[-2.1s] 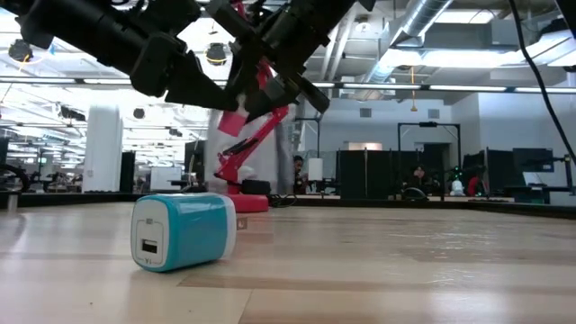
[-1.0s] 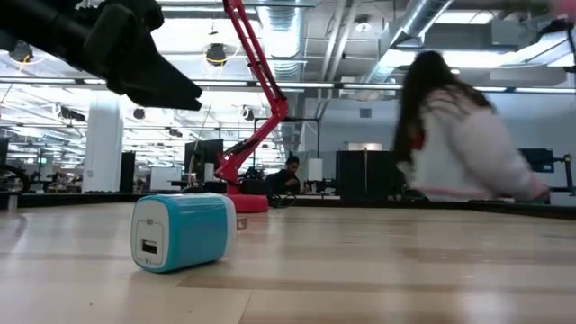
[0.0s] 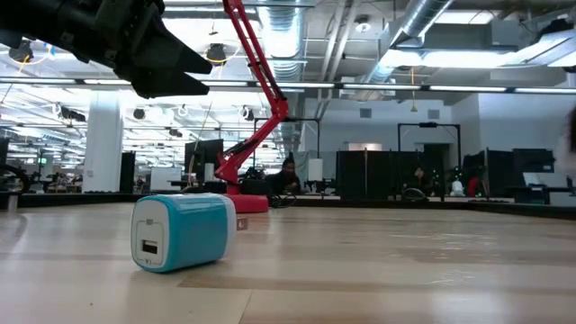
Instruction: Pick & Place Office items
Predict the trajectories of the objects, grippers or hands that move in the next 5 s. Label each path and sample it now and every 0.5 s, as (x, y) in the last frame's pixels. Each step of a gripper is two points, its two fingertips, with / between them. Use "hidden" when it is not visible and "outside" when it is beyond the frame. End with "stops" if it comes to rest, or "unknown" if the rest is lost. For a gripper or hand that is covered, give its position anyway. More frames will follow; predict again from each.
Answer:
blue and white USB charger: (184, 232) (184, 232) (184, 232) (184, 232) (184, 232) (184, 232) (184, 232) (184, 232) (181, 232) (176, 231) (170, 230)
robot's left gripper: (209, 87)/(210, 67) (209, 87)/(210, 67) (208, 88)/(210, 67) (209, 88)/(209, 66) (197, 97)/(171, 53) (193, 107)/(154, 56) (187, 103)/(142, 49) (198, 105)/(164, 56) (214, 108)/(194, 65) stops
robot's right gripper: outside outside outside outside (540, 51)/(540, 80) (358, 37)/(362, 60) (288, 172)/(267, 183) (296, 137)/(254, 160) (271, 210)/(219, 214) (237, 228)/(185, 218) (217, 255)/(174, 245)

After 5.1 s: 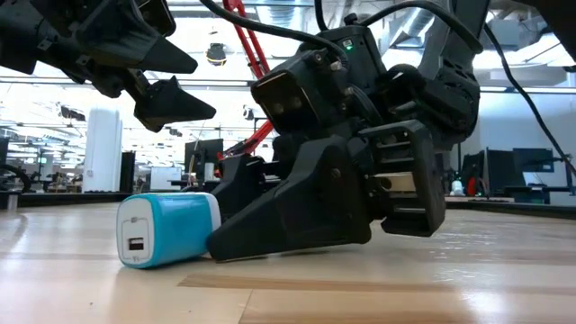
blue and white USB charger: (169, 229) (170, 230) (170, 230) (171, 231) (171, 232) (172, 233) (176, 223) (181, 210) (185, 197) hidden hidden
robot's right gripper: (216, 254)/(174, 244) (216, 254)/(177, 246) (222, 257)/(176, 247) (217, 234)/(166, 227) (216, 223)/(164, 214) (208, 223)/(170, 217) (208, 233)/(179, 228) (214, 230)/(174, 230) (214, 194)/(193, 206) (443, 90)/(425, 122) outside

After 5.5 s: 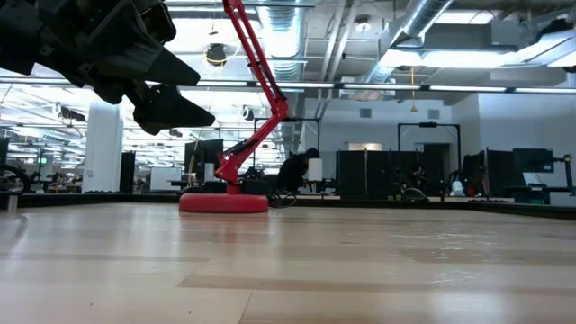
robot's left gripper: (212, 117)/(196, 80) (209, 124)/(192, 90) (209, 125)/(191, 93) (209, 125)/(191, 93) (209, 125)/(191, 93) (210, 118)/(189, 89) (185, 48)/(165, 13) (166, 43)/(149, 13) (154, 53)/(146, 29) (154, 63)/(141, 40) (160, 85)/(146, 68)
robot's right gripper: outside outside outside outside outside outside (504, 45)/(490, 78) (418, 70)/(410, 90) (430, 81)/(421, 97) (445, 96)/(435, 111) (441, 95)/(434, 105)

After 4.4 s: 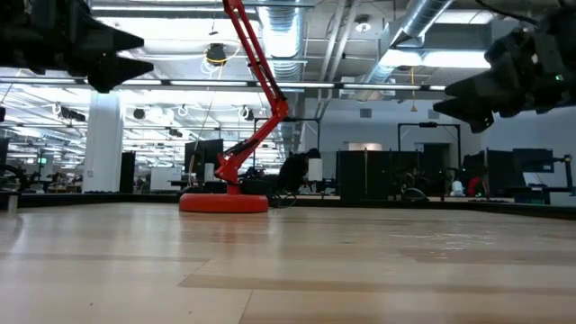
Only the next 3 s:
robot's left gripper: (154, 65)/(145, 44) (159, 84)/(146, 66) (162, 86)/(148, 68) stops

